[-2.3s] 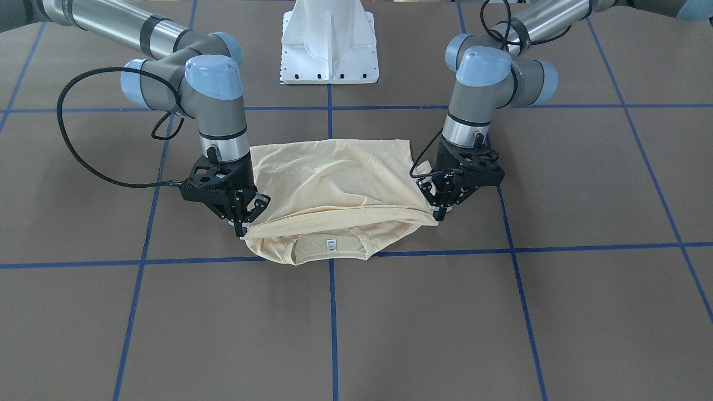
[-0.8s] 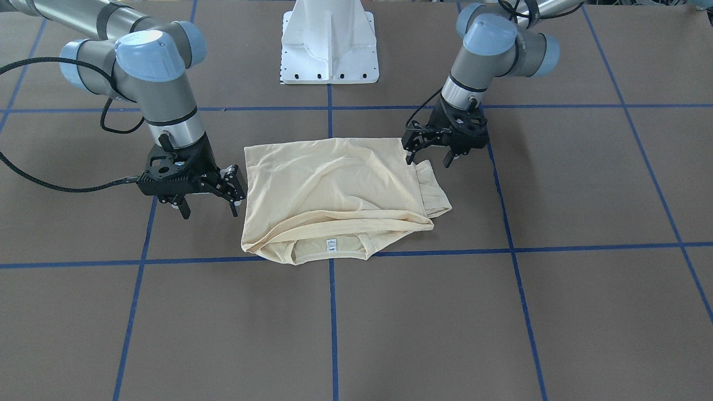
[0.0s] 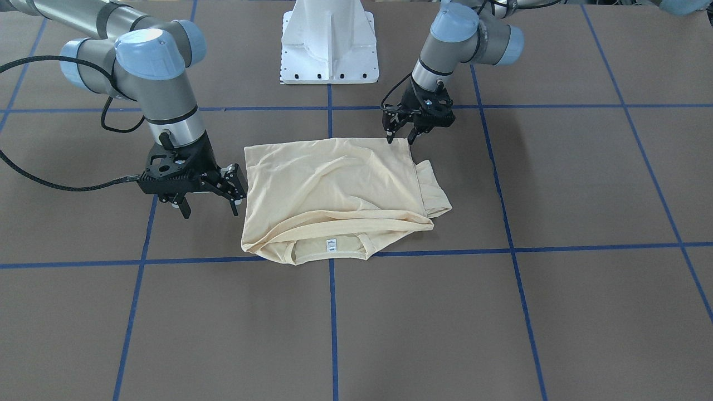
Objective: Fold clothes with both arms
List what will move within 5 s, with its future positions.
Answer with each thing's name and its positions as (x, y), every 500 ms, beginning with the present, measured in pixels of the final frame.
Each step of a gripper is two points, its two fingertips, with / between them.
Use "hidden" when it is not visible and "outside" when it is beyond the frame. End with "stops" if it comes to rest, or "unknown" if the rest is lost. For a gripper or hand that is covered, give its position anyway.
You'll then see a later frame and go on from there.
cream T-shirt: (336, 197) (336, 197) (343, 196) (363, 204) (401, 224) (418, 243) (429, 260) stops
robot's left gripper: (410, 143)/(389, 142) (408, 144)/(393, 143) (406, 144)/(406, 144) (454, 170)/(454, 170) (507, 245)/(506, 245) (502, 321)/(501, 321) (530, 327)/(509, 324) (574, 300)/(526, 288) stops
robot's right gripper: (236, 214)/(191, 216) (237, 214)/(192, 216) (236, 214)/(191, 216) (236, 214)/(191, 216) (237, 213)/(192, 215) (239, 212)/(194, 214) (267, 208)/(224, 209) (346, 208)/(306, 204) (386, 206)/(351, 200) (378, 210)/(352, 205) (376, 210)/(353, 206)

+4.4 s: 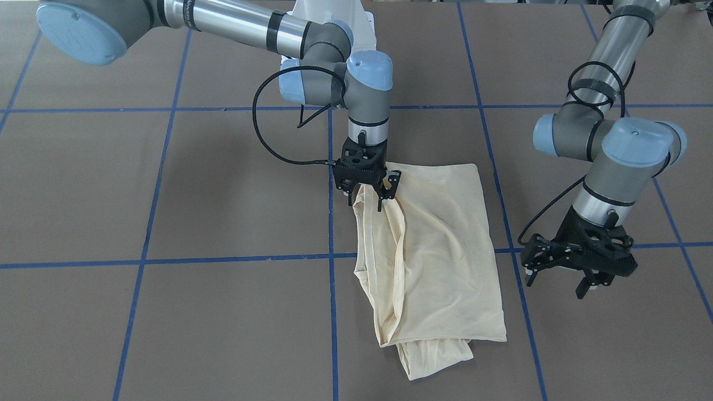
cream T-shirt: (429, 260) (429, 260) (429, 260) (405, 247) (374, 231) (355, 221) (343, 214) stops
robot's right gripper: (380, 209)/(352, 204) (376, 211)/(353, 206) (371, 208)/(361, 206) (354, 201)/(354, 201) (301, 179)/(301, 179) (277, 158)/(277, 158) (295, 155)/(280, 155) (333, 171)/(296, 170) (322, 183)/(307, 182) (314, 183)/(314, 183) (291, 191)/(291, 191)

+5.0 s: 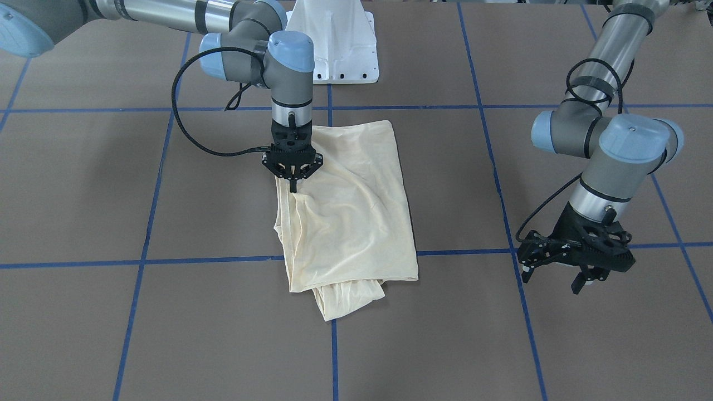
robot's left gripper: (571, 291)/(525, 280) (570, 290)/(525, 280) (564, 286)/(519, 276) (512, 235)/(472, 223) (431, 158)/(397, 149) (400, 130)/(371, 125) (395, 129)/(374, 125) (393, 129)/(374, 127) (388, 130)/(376, 128) (384, 129)/(383, 129) (383, 128)/(383, 128)
robot's right gripper: (294, 190)/(294, 190) (272, 188)/(272, 188) (280, 187)/(269, 187) (288, 170)/(248, 172) (272, 156)/(230, 159) (271, 155)/(229, 159) (272, 156)/(230, 159) (271, 156)/(229, 159) (272, 156)/(229, 159) (279, 151)/(238, 152) (293, 149)/(259, 146)

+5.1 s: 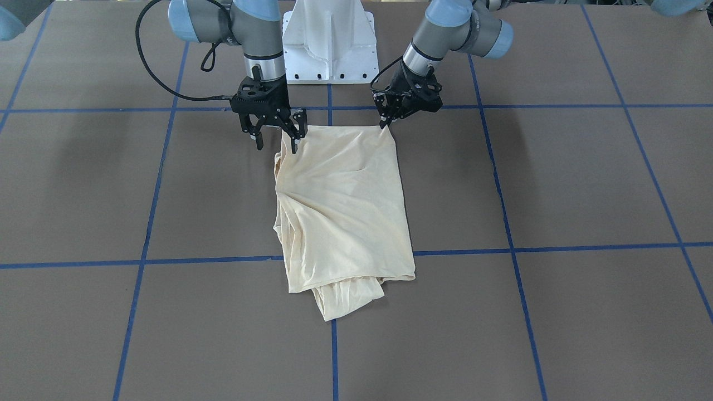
cream T-shirt: (342, 215) (342, 215) (342, 215) (342, 215) (342, 215) (342, 215) (342, 215) (342, 215) (342, 215) (338, 204) (332, 182)
robot's left gripper: (383, 128)/(382, 128) (383, 128)/(383, 128) (384, 128)/(383, 128) (383, 128)/(383, 128) (383, 128)/(382, 128) (382, 128)/(381, 128) (382, 128)/(381, 128) (381, 128)/(381, 128) (381, 128)/(380, 127) (379, 122)/(378, 122) (372, 76)/(371, 76)
robot's right gripper: (294, 152)/(262, 149) (300, 160)/(275, 158) (296, 157)/(287, 156) (297, 153)/(289, 152) (295, 149)/(294, 149) (293, 150)/(291, 150) (301, 152)/(276, 152) (298, 155)/(278, 154) (290, 153)/(289, 153) (290, 143)/(289, 143) (281, 97)/(280, 97)

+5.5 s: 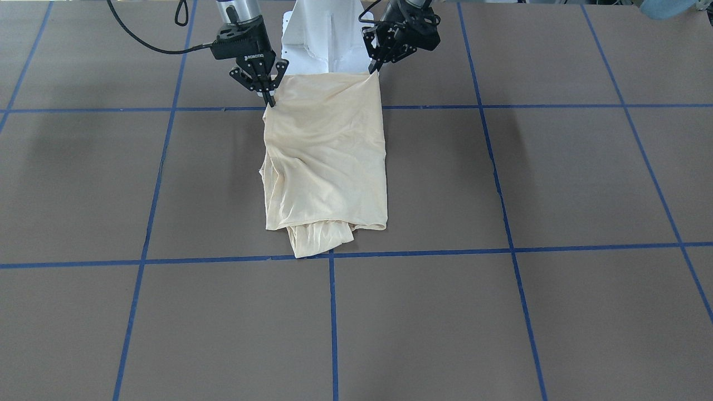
cream T-shirt: (324, 159) (325, 177) (325, 195) (325, 198) (325, 201) stops
robot's left gripper: (372, 74)/(372, 73) (374, 117)/(374, 117) (388, 161)/(387, 161) (396, 193)/(395, 193) (400, 205)/(382, 205) (429, 193)/(388, 187) (432, 192)/(392, 184) (433, 192)/(393, 184) (433, 191)/(393, 184) (432, 190)/(392, 183) (433, 186)/(393, 178)
robot's right gripper: (273, 106)/(273, 106) (280, 144)/(279, 144) (275, 177)/(275, 177) (274, 200)/(274, 200) (283, 209)/(267, 207) (306, 191)/(267, 189) (302, 185)/(273, 185) (285, 190)/(285, 190) (273, 211)/(273, 211) (273, 250)/(267, 250) (296, 248)/(256, 249)

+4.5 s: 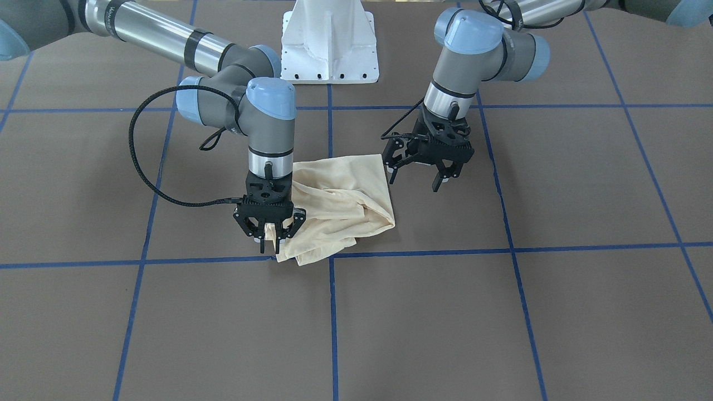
robot's left gripper: (432, 190)/(392, 183) (434, 186)/(393, 177) (503, 161)/(459, 149) (650, 139)/(594, 127) outside outside outside outside outside outside outside
robot's right gripper: (275, 251)/(266, 251) (296, 248)/(255, 248) (233, 221)/(184, 226) (80, 185)/(22, 193) outside outside outside outside stops

